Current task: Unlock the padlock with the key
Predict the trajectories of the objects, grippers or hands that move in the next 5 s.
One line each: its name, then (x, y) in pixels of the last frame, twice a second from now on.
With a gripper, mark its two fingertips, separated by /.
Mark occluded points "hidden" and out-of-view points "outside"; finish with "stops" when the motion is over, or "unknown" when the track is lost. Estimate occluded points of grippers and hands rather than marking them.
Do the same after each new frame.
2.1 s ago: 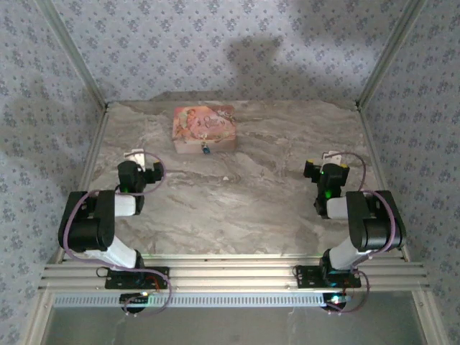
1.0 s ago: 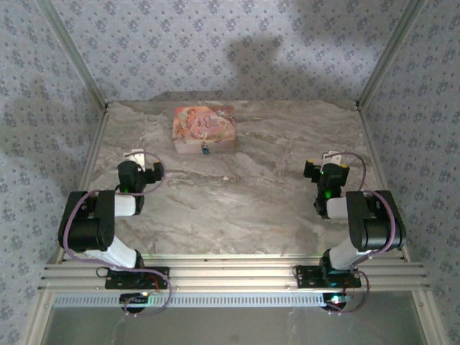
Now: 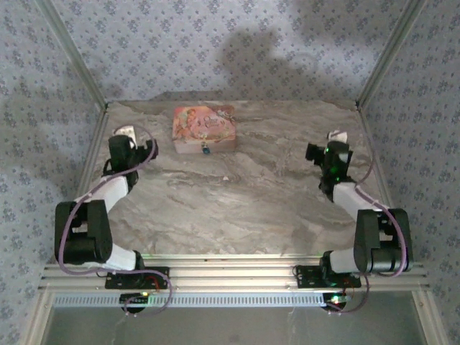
pink decorated box: (205, 129) (205, 129) (205, 132) (202, 146) (196, 160) stops
small blue padlock: (206, 149) (205, 149) (204, 152) (204, 167) (199, 183) stops
robot's left gripper: (127, 147)/(151, 142) (152, 128)/(168, 119) (171, 137)/(179, 131) (172, 161)/(180, 155) (165, 180)/(178, 173) (167, 168)/(182, 164) (179, 172)/(194, 170) (181, 173)/(196, 171) (181, 172)/(197, 170) (181, 171)/(197, 170) (181, 165)/(197, 163)
robot's right gripper: (315, 145)/(339, 150) (241, 111)/(259, 115) (224, 125)/(234, 129) (222, 143)/(233, 146) (216, 157)/(231, 160) (250, 160)/(263, 163) (258, 175)/(263, 176) (259, 172)/(267, 173) (259, 174)/(266, 174) (263, 173)/(263, 173) (260, 174)/(260, 174)

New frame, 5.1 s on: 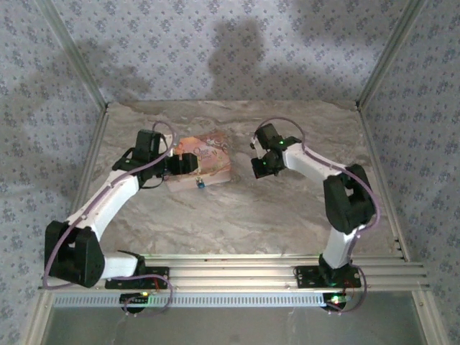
small silver key: hidden hidden (232, 171) (230, 173) (230, 173) (229, 172) (228, 171) (227, 173) (227, 177) (225, 176) (223, 175)
robot's left gripper: (181, 165)/(196, 162) (190, 155)/(202, 154) (217, 157)/(223, 159) (227, 164)/(232, 166) (229, 165)/(231, 166) (231, 166)/(231, 166) (225, 169)/(225, 169) (226, 168)/(226, 168) (228, 173)/(229, 173) (228, 174)/(228, 174) (229, 166)/(229, 171)
robot's right gripper: (259, 172)/(259, 172) (238, 163)/(238, 163) (233, 172)/(233, 172) (232, 174)/(232, 174) (232, 175)/(232, 175) (232, 175)/(232, 175) (241, 171)/(250, 164) (238, 179)/(242, 174) (229, 185)/(231, 181) (225, 182)/(225, 182) (220, 178)/(220, 178)

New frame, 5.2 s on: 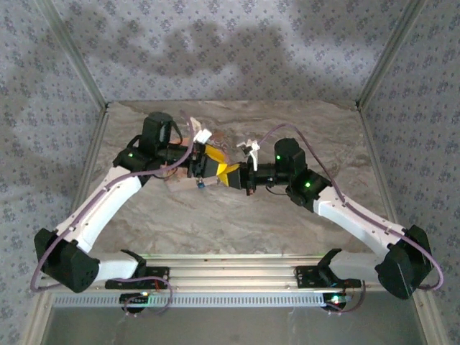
small silver key: (222, 174) (228, 165) (229, 162) (230, 161) (230, 162) (231, 165) (232, 169) (232, 171) (231, 172) (230, 169) (229, 165)
robot's left gripper: (224, 159)/(226, 166) (213, 153)/(216, 156) (226, 155)/(228, 157) (228, 156)/(229, 158) (230, 160)/(230, 161) (231, 165)/(231, 165) (227, 165)/(227, 165) (229, 171)/(229, 171) (229, 172)/(229, 172) (228, 172)/(228, 173) (216, 170)/(217, 173)
robot's right gripper: (220, 176)/(220, 176) (231, 165)/(231, 165) (231, 163)/(231, 163) (231, 163)/(231, 163) (231, 165)/(231, 165) (233, 169)/(234, 167) (247, 168)/(254, 162) (234, 173)/(239, 169) (230, 172)/(231, 171) (231, 171)/(231, 171) (233, 163)/(233, 163)

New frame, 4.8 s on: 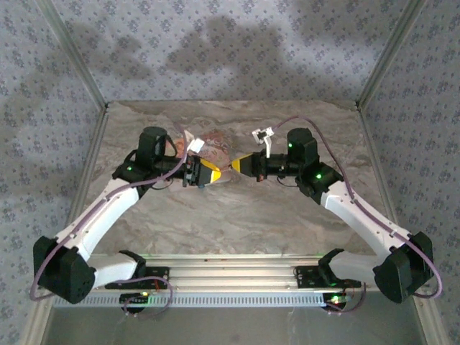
pink decorated box: (196, 161) (196, 161) (196, 161) (196, 161) (196, 161) (196, 161) (196, 161) (204, 161) (216, 162) (229, 162) (231, 162)
small blue padlock: (201, 183) (200, 183) (200, 183) (200, 183) (199, 183) (199, 183) (199, 183) (205, 184) (216, 184) (226, 185) hidden
small silver key: (229, 166) (228, 165) (226, 166) (226, 167) (221, 168) (192, 171) (164, 175) (160, 174) (173, 170) (186, 165) (190, 175)
robot's left gripper: (219, 172)/(220, 175) (218, 166)/(220, 169) (224, 163)/(226, 166) (225, 166)/(226, 168) (226, 167)/(226, 168) (215, 165)/(215, 165) (152, 164)/(152, 164) (162, 179)/(162, 179) (186, 169)/(186, 168) (192, 167)/(192, 167) (180, 180)/(181, 180)
robot's right gripper: (233, 164)/(233, 164) (230, 164)/(230, 164) (228, 166)/(228, 166) (228, 164)/(228, 164) (228, 163)/(228, 163) (230, 158)/(238, 156) (225, 147)/(238, 149) (223, 155)/(233, 158) (245, 162)/(254, 165) (257, 165)/(269, 169) (252, 183)/(265, 183)

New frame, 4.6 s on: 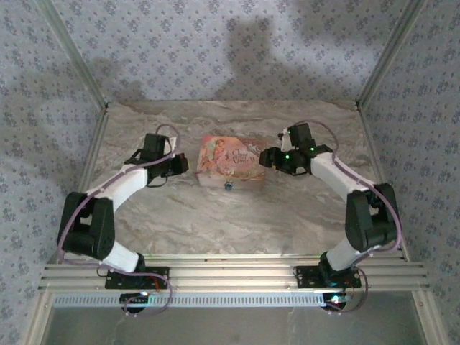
small silver key: (189, 165) (190, 178) (190, 190) (191, 203) (191, 204) (192, 205) (192, 205) (199, 203) (207, 199) (212, 193) (215, 189)
robot's left gripper: (187, 165)/(187, 165) (183, 187)/(184, 187) (188, 203)/(188, 203) (188, 205)/(188, 205) (188, 206)/(189, 206) (188, 206)/(189, 206) (189, 206)/(189, 206) (194, 207)/(194, 207) (206, 203)/(206, 203) (210, 198)/(210, 198) (213, 192)/(213, 193)
robot's right gripper: (260, 162)/(272, 166) (244, 195)/(258, 194) (221, 194)/(233, 193) (225, 186)/(237, 187) (226, 186)/(238, 186) (226, 183)/(237, 183) (229, 183)/(233, 183) (228, 187)/(232, 187) (227, 184)/(230, 185) (223, 180)/(226, 182) (222, 176)/(224, 178)

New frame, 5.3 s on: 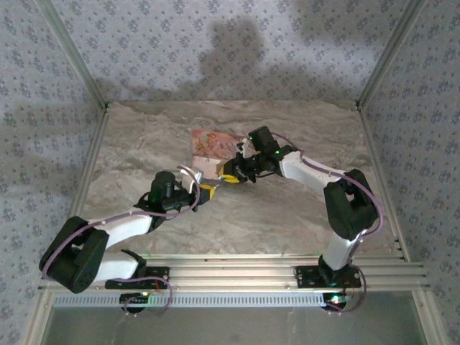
robot's left gripper: (213, 190)/(213, 190) (214, 184)/(214, 185) (215, 180)/(215, 180) (216, 180)/(217, 180) (215, 183)/(215, 184) (216, 183)/(216, 184) (215, 183)/(216, 183) (215, 182)/(216, 182) (218, 184)/(219, 184) (216, 182)/(217, 182) (215, 181)/(215, 181)

